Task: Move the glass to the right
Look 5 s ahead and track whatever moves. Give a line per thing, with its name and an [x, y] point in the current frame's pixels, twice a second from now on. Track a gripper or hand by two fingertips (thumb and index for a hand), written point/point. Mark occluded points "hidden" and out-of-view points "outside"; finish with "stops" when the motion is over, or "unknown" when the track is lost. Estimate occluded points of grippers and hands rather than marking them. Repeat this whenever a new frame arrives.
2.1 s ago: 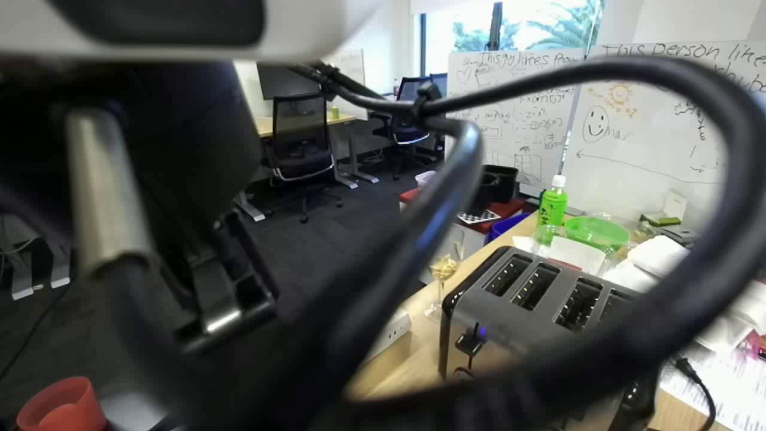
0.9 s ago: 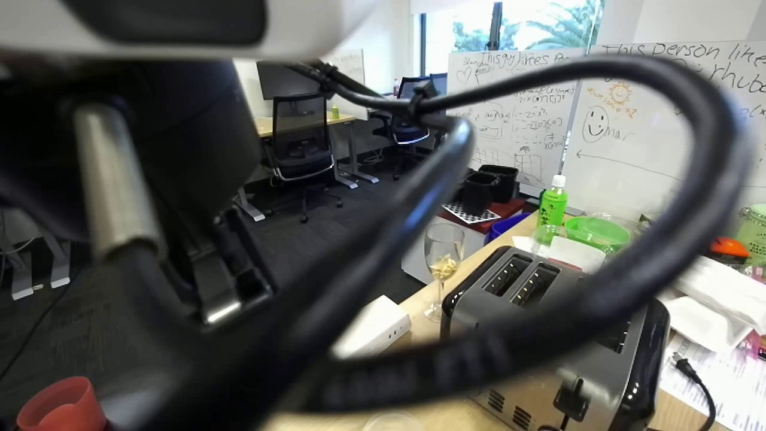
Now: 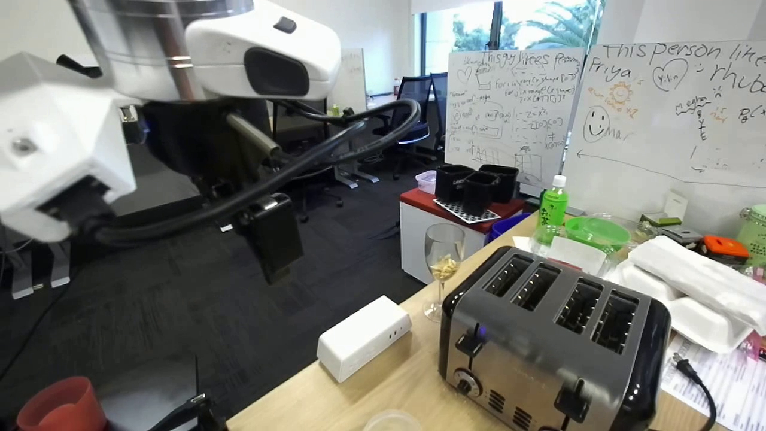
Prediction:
black robot gripper: [286, 269]/[259, 259] [297, 258]/[269, 249] [326, 219]/[298, 217] [356, 180]/[326, 186] [378, 157]/[347, 167] [389, 158]/[357, 169] [390, 156]/[356, 167] [416, 163]/[372, 180] [441, 184]/[391, 201] [449, 211]/[405, 221] [455, 220]/[412, 231]
human hand: outside outside outside outside [10, 223]/[46, 235] outside outside [2, 234]/[24, 242] [4, 257]/[36, 265] [6, 269]/[42, 276] [7, 279]/[44, 286]

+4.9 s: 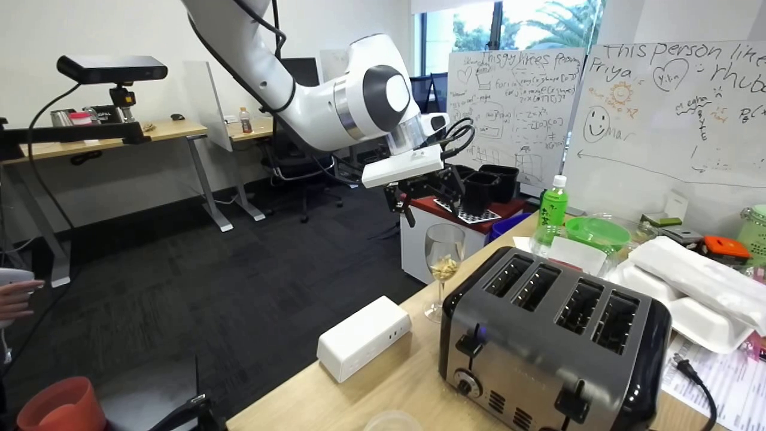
clear wine glass with pale snacks: [443, 271] [443, 271] [443, 271] [445, 267] [452, 249] [461, 223] [481, 204] [502, 212] [520, 277] [511, 361] [484, 407]
black robot gripper: [456, 214]/[413, 226] [453, 234]/[411, 241] [446, 242]/[413, 248] [435, 244]/[422, 247] [433, 231]/[428, 233] [441, 201]/[436, 202] [458, 175]/[452, 177] [476, 175]/[469, 177] [495, 226]/[488, 228] [498, 307]/[490, 307] [480, 372]/[474, 368]
human hand: [7, 277]/[44, 284] [7, 283]/[43, 290] [6, 285]/[40, 294] [5, 284]/[35, 293] [0, 268]/[12, 278] outside outside outside outside outside outside

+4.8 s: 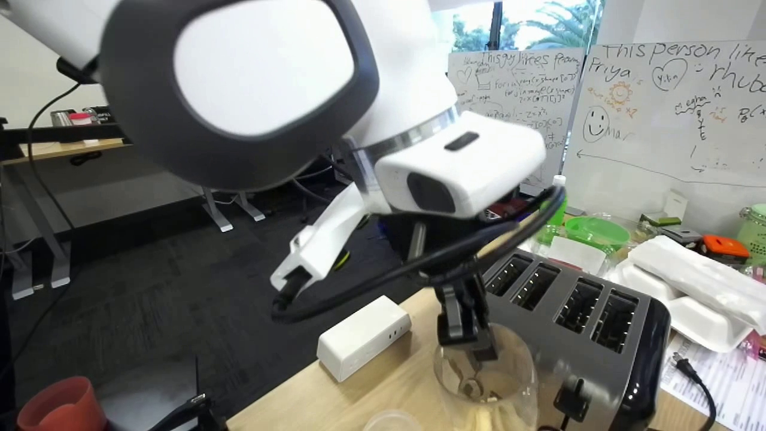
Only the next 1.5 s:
clear wine glass with pale snacks: [486, 401] [481, 416] [492, 416] [504, 416]
black robot gripper: [485, 358]/[478, 357] [472, 394]/[469, 384] [481, 384]/[476, 372] [492, 371]/[485, 358]

